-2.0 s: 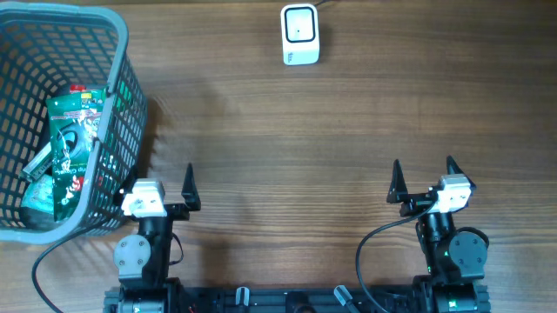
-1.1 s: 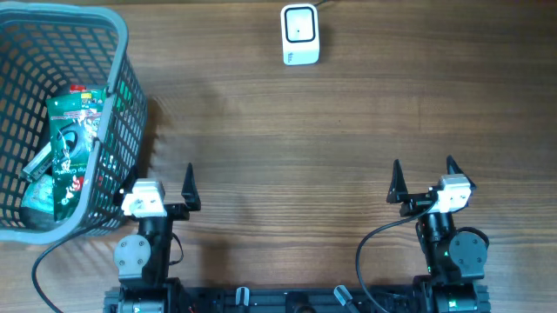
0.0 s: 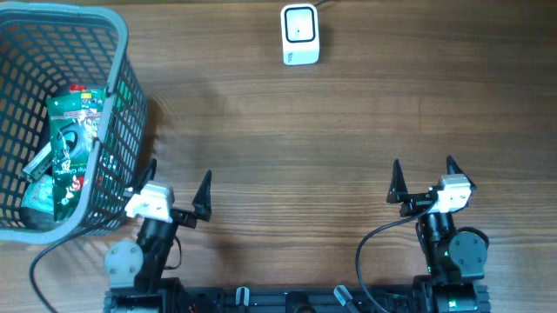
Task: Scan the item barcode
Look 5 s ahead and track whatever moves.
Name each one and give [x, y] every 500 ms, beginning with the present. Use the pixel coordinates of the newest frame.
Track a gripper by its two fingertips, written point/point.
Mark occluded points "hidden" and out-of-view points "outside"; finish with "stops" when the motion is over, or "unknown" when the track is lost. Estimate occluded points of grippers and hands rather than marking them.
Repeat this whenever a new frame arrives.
green 3M gloves packet: [77, 154] [77, 154] [77, 154] [77, 154] [77, 154] [77, 154] [77, 151] [77, 138] [77, 125] [149, 133] [232, 158]
robot's left gripper: [159, 161]/[206, 172] [119, 124]/[176, 128] [51, 112]/[113, 93] outside [34, 165]/[69, 136] [60, 183]/[96, 159] [66, 176]/[96, 157] [60, 138]/[61, 138] [47, 144]/[47, 143] [159, 141]/[160, 141] [258, 158]/[258, 158]

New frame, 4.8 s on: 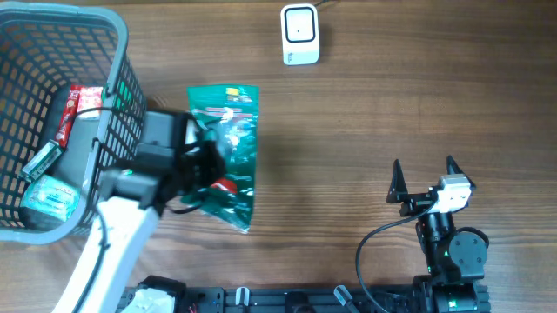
green 3M gloves packet: [224, 154] [245, 163] [260, 171] stops
light teal wipes pack: [50, 197] [50, 197] [50, 197] [50, 197] [50, 197] [50, 197] [50, 197] hidden hidden [326, 158] [329, 163]
robot's left gripper: [222, 164]/[222, 164] [267, 177]/[267, 177] [232, 140]/[276, 148] [98, 125]/[150, 99] [17, 175]/[37, 127] [59, 207]/[82, 174] [65, 211]/[66, 210] [21, 149]/[21, 148] [237, 144]/[238, 144] [325, 162]/[331, 163] [283, 137]/[319, 134]

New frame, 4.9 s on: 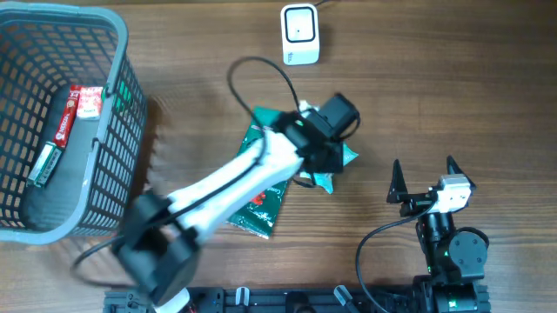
robot's left gripper: [306, 162]/[335, 162] [57, 140]/[95, 92] [21, 176]/[33, 128] [47, 179]/[35, 140] [60, 182]/[50, 148] [63, 177]/[60, 169] [53, 182]/[51, 170] [56, 199]/[47, 165] [60, 205]/[55, 190] [57, 201]/[57, 199] [6, 113]/[6, 108]

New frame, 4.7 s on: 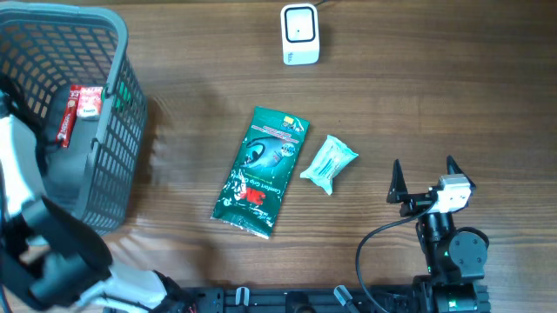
robot's left gripper: [28, 170]/[28, 166] [73, 86]/[74, 80] [280, 117]/[285, 115] [357, 139]/[363, 137] [350, 161]/[374, 156] [302, 119]/[330, 110] [47, 103]/[74, 50] [64, 110]/[95, 78] [95, 103]/[130, 86] [118, 121]/[143, 109] [91, 106]/[116, 96]

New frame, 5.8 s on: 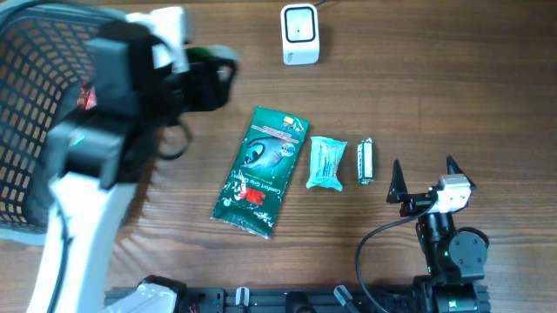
small jar with green lid: [212, 63] [315, 91] [323, 118] [301, 124] [281, 124] hidden hidden [281, 121] stops
robot's left gripper: [206, 69]/[236, 67] [315, 89]/[339, 91] [314, 115]/[337, 118] [286, 131]/[311, 130] [276, 139]/[302, 116] [292, 150]/[320, 122] [226, 84]/[270, 56] [29, 99]/[42, 42] [80, 122]/[85, 82] [107, 116]/[109, 104] [45, 81]/[45, 81]

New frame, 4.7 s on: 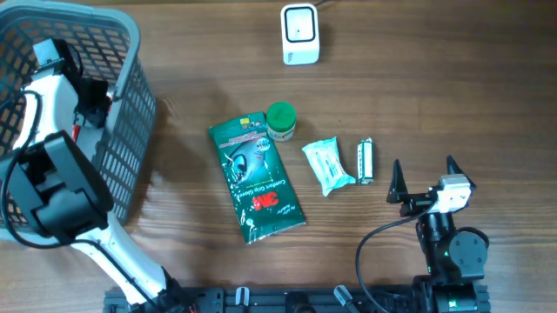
small pink tissue pack: [104, 99] [101, 85] [246, 151] [299, 174] stops
red Nescafe stick sachet: [77, 114] hidden [78, 114] [78, 114] [78, 114] [78, 114] [78, 114] [81, 114] [92, 116] [64, 83] [259, 135]
robot's left gripper: [108, 114]/[108, 113] [49, 78]/[49, 78] [270, 160]/[271, 160] [296, 186]/[314, 168] [264, 136]/[303, 111] outside [50, 96]/[98, 89] [74, 120]/[115, 116] [98, 121]/[99, 121] [69, 87]/[69, 87] [247, 124]/[247, 124]

